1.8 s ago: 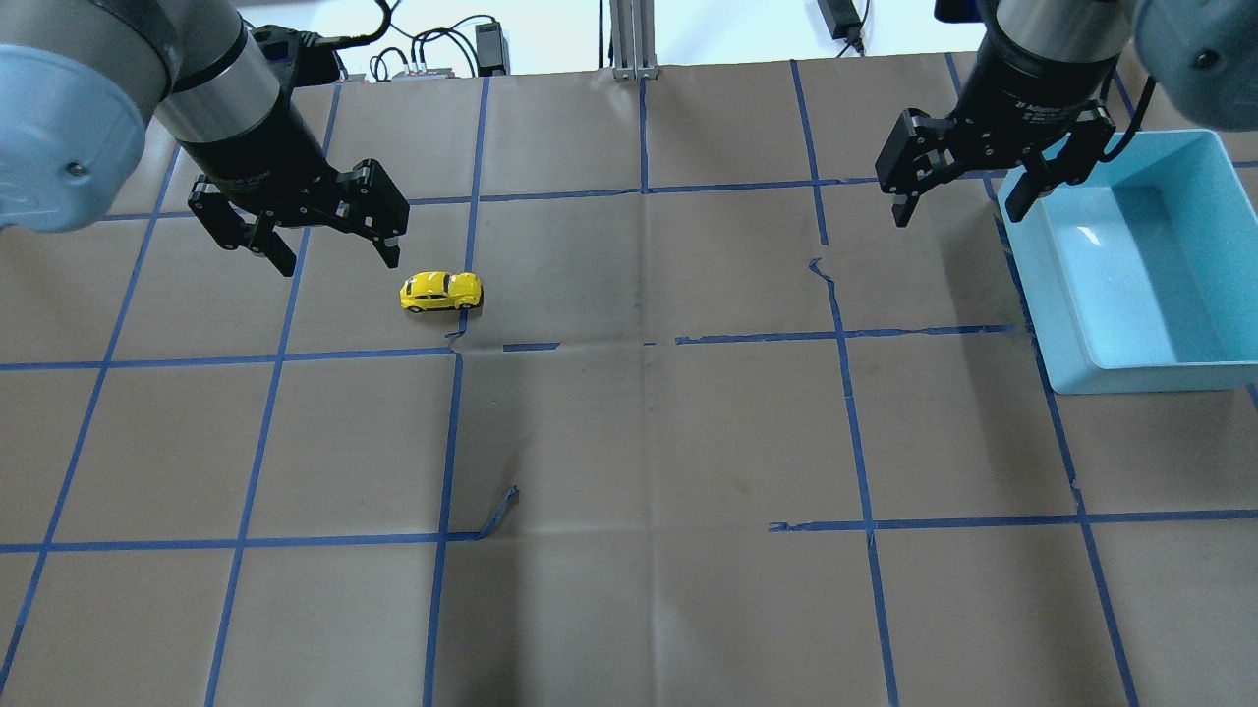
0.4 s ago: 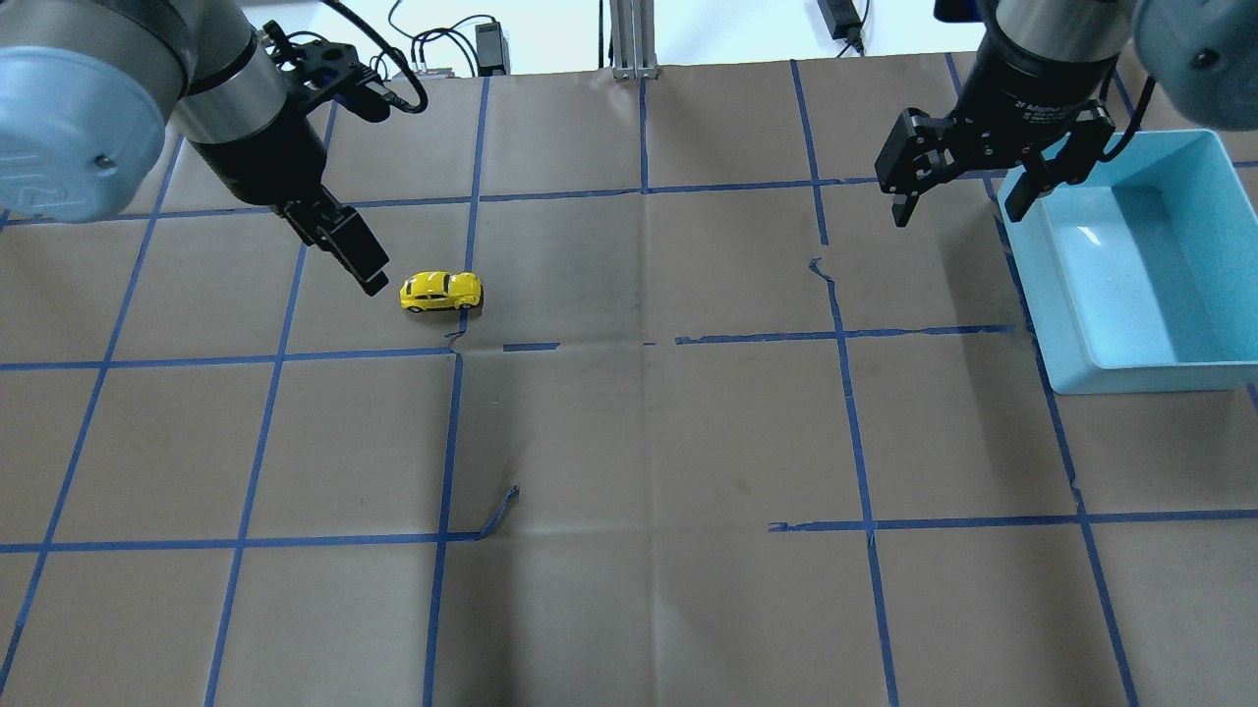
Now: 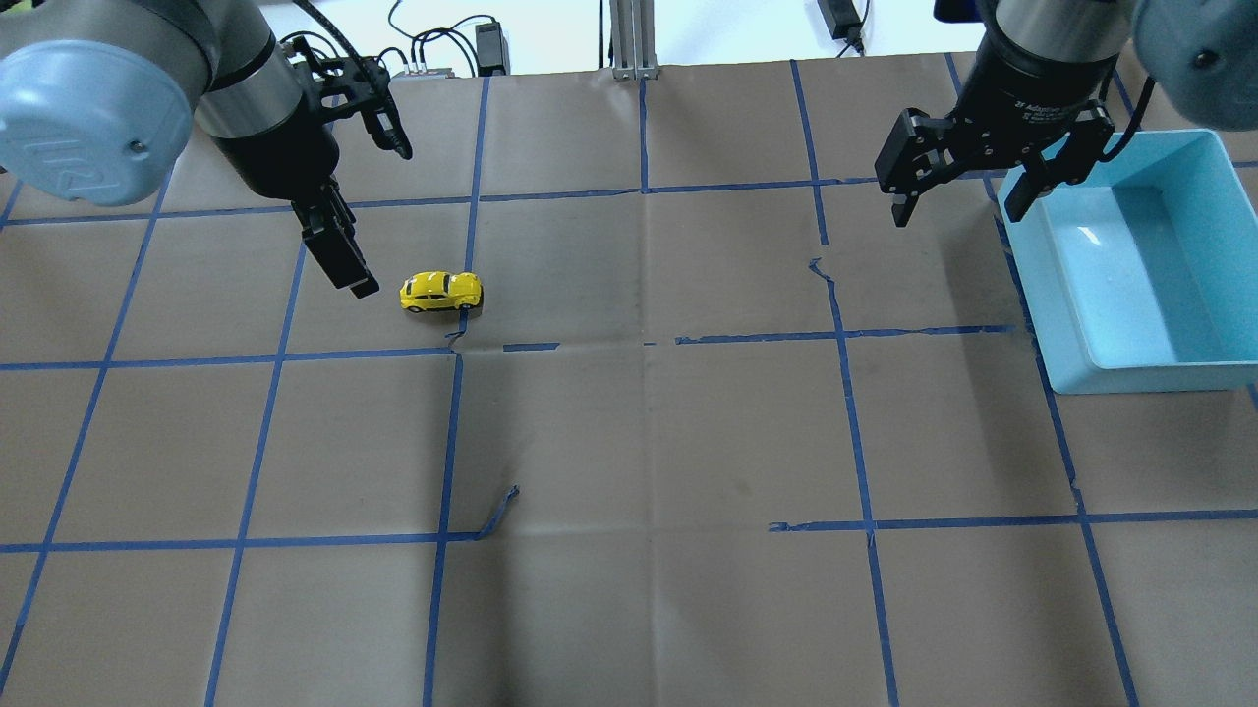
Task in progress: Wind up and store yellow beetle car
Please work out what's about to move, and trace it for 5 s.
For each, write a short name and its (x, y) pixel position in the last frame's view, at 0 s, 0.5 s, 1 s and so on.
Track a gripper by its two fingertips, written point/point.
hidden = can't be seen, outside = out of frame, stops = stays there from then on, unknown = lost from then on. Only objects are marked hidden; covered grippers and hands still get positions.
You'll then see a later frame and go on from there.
robot's left gripper: (346, 229)/(369, 291) (375, 220)/(369, 288) (402, 219)/(392, 282) (410, 237)/(401, 294) (422, 266)/(413, 320) (425, 268)/(416, 321) (426, 267)/(418, 318) (428, 274)/(420, 319) (420, 280)/(414, 308) stops

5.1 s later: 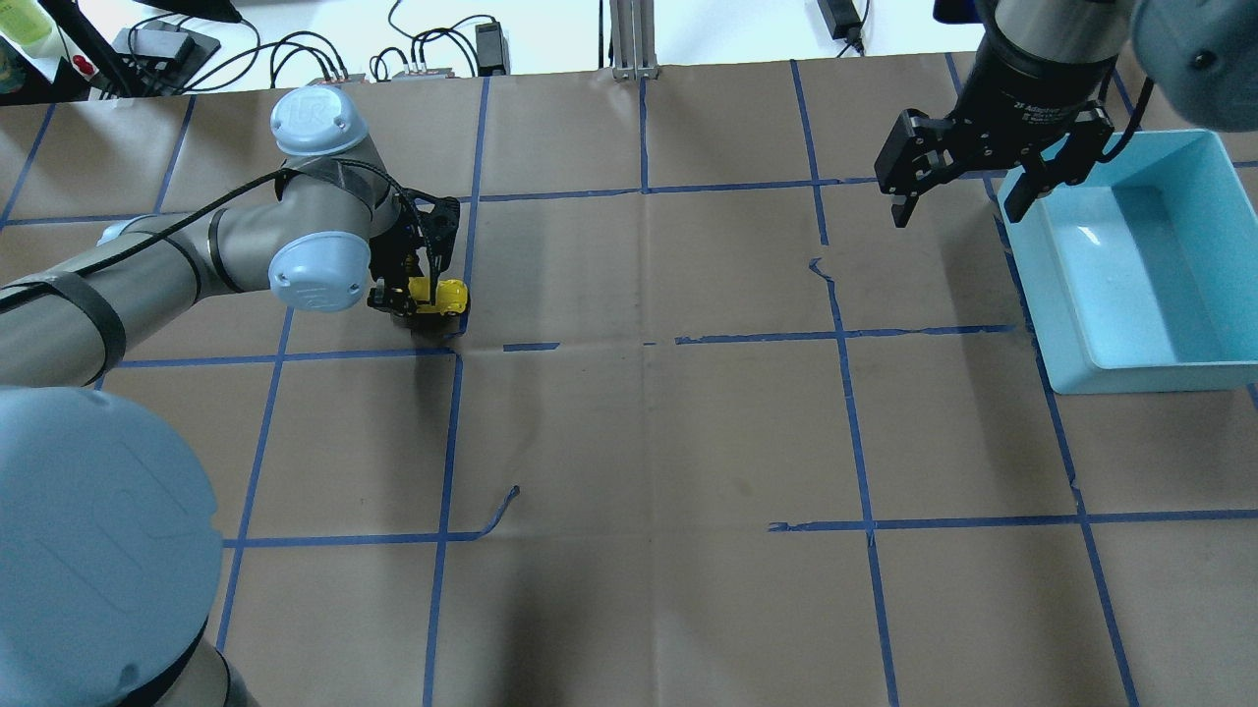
yellow toy beetle car: (428, 297) (418, 300) (399, 304) (379, 307) (359, 310) (343, 312) (327, 314) (340, 314) (421, 310) (708, 288) (927, 258)
robot's left gripper: (414, 281)/(408, 308) (406, 287)/(400, 314) (390, 291)/(384, 318) (363, 295)/(357, 322) (345, 297)/(338, 324) (329, 299)/(322, 326) (311, 304)/(304, 331) (302, 300)/(294, 328) (277, 260)/(268, 296) stops

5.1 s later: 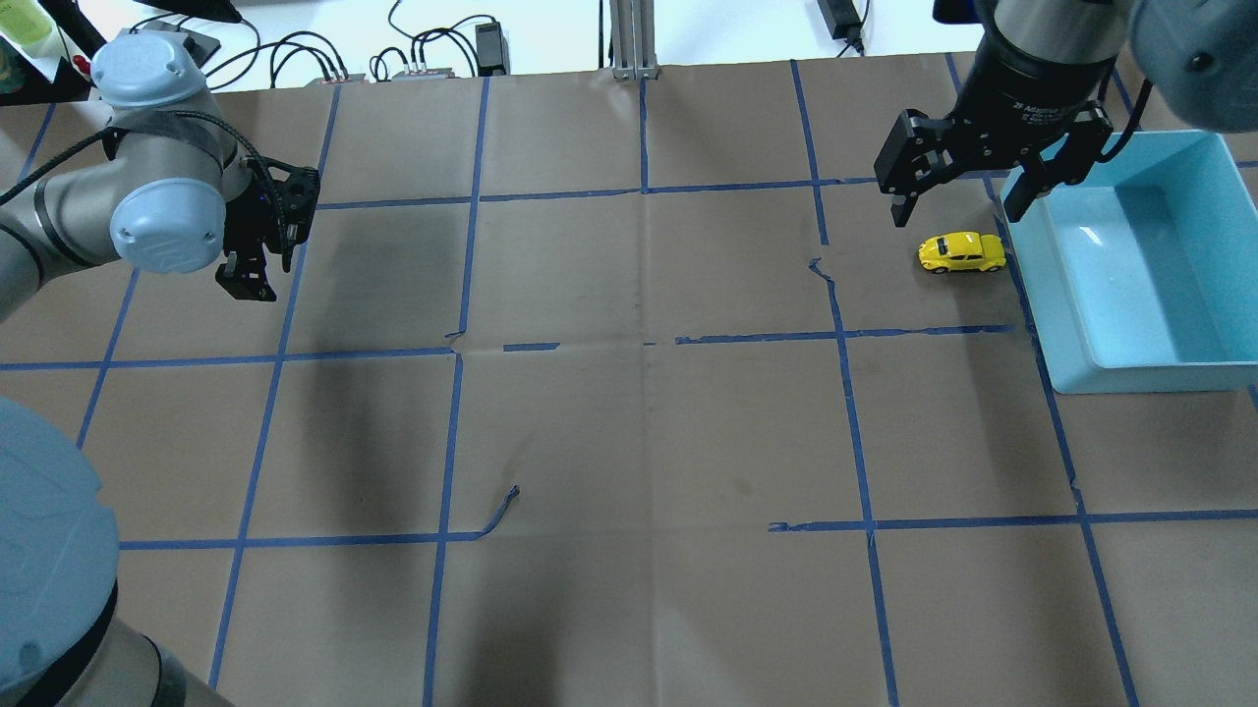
yellow toy beetle car: (961, 253) (963, 253) (963, 253) (963, 253) (963, 253) (963, 253) (963, 253) (963, 253) (963, 253) (961, 248) (953, 221)
robot's left gripper: (278, 254)/(267, 297) (270, 240)/(259, 285) (263, 228)/(259, 279) (297, 191)/(325, 239) (311, 186)/(373, 207) (308, 224)/(390, 209) (306, 245)/(394, 219) (300, 293)/(391, 268) (286, 314)/(379, 293) (274, 308)/(368, 289) (268, 294)/(364, 274)
robot's right gripper: (902, 219)/(1005, 215) (901, 219)/(1004, 215) (908, 223)/(992, 195) (1004, 227)/(1062, 178) (1036, 260)/(1063, 201) (1015, 270)/(1015, 208) (1001, 276)/(989, 218) (992, 271)/(977, 214) (979, 270)/(963, 216) (972, 261)/(964, 234) (960, 237)/(959, 209)

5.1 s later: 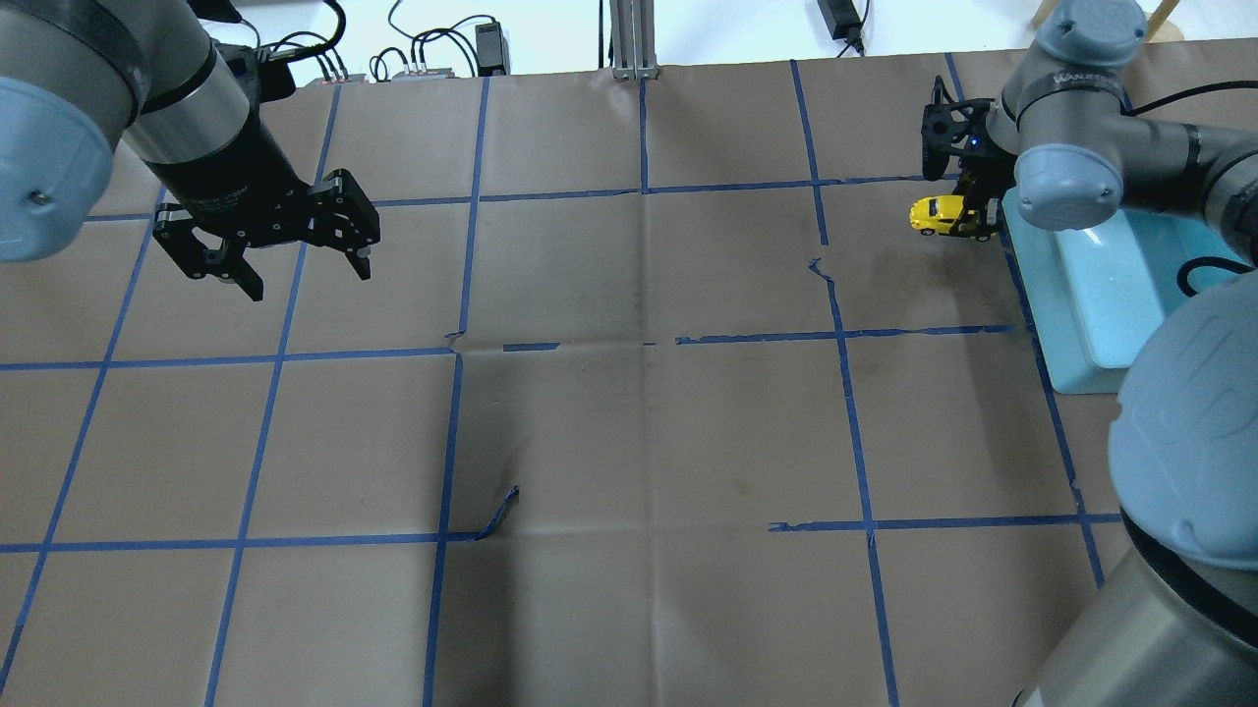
yellow toy beetle car: (951, 216) (978, 179) (1037, 154) (1153, 185) (1186, 217) (1157, 242) (1116, 251) (1102, 256) stops
robot's left gripper: (266, 293)/(363, 273) (256, 289)/(356, 269) (247, 262)/(349, 242) (228, 248)/(334, 227) (236, 252)/(341, 240) (273, 255)/(377, 248) (290, 260)/(393, 251) stops
robot's right gripper: (960, 229)/(960, 200) (973, 188)/(987, 160) (1026, 161)/(1057, 144) (1151, 174)/(1192, 171) (1178, 213)/(1217, 215) (1146, 239)/(1181, 240) (1101, 247)/(1134, 246) (1095, 239)/(1145, 238) (1127, 191)/(1204, 187) (1098, 101)/(1190, 95) (982, 58)/(1084, 58)

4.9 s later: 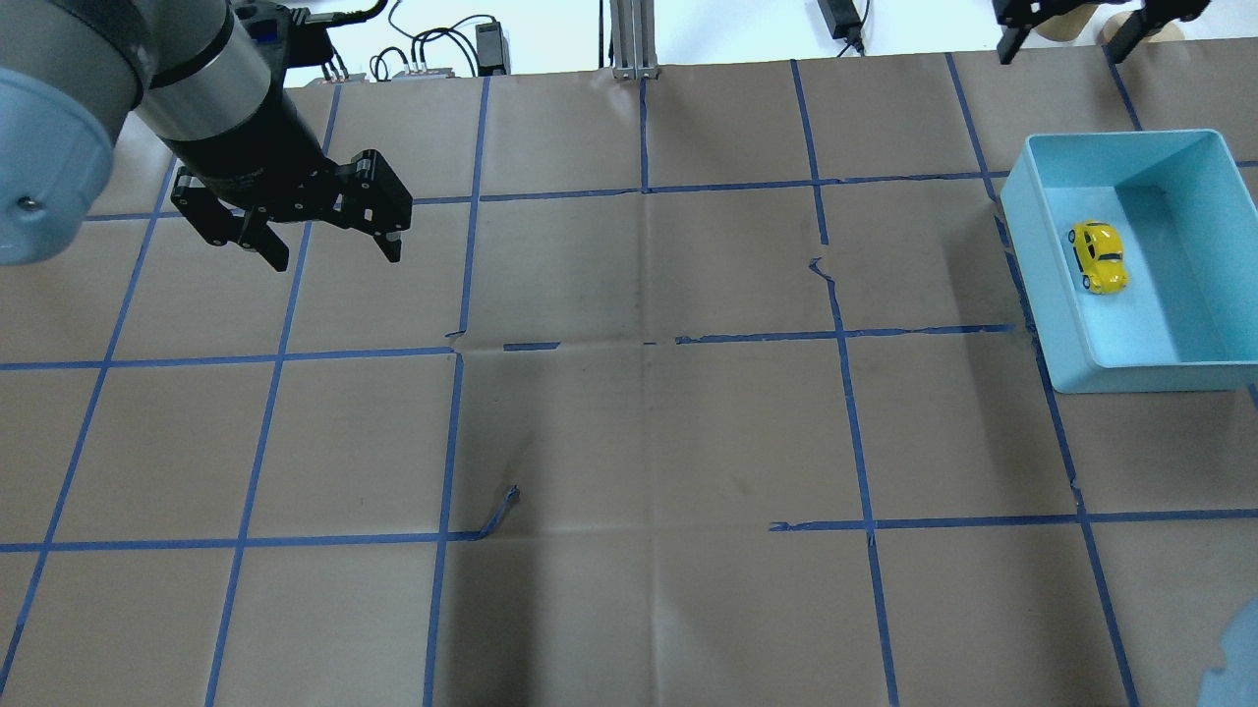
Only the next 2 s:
robot's right gripper: (1001, 57)/(1103, 57) (891, 102)/(992, 100) (889, 171)/(991, 165) stops

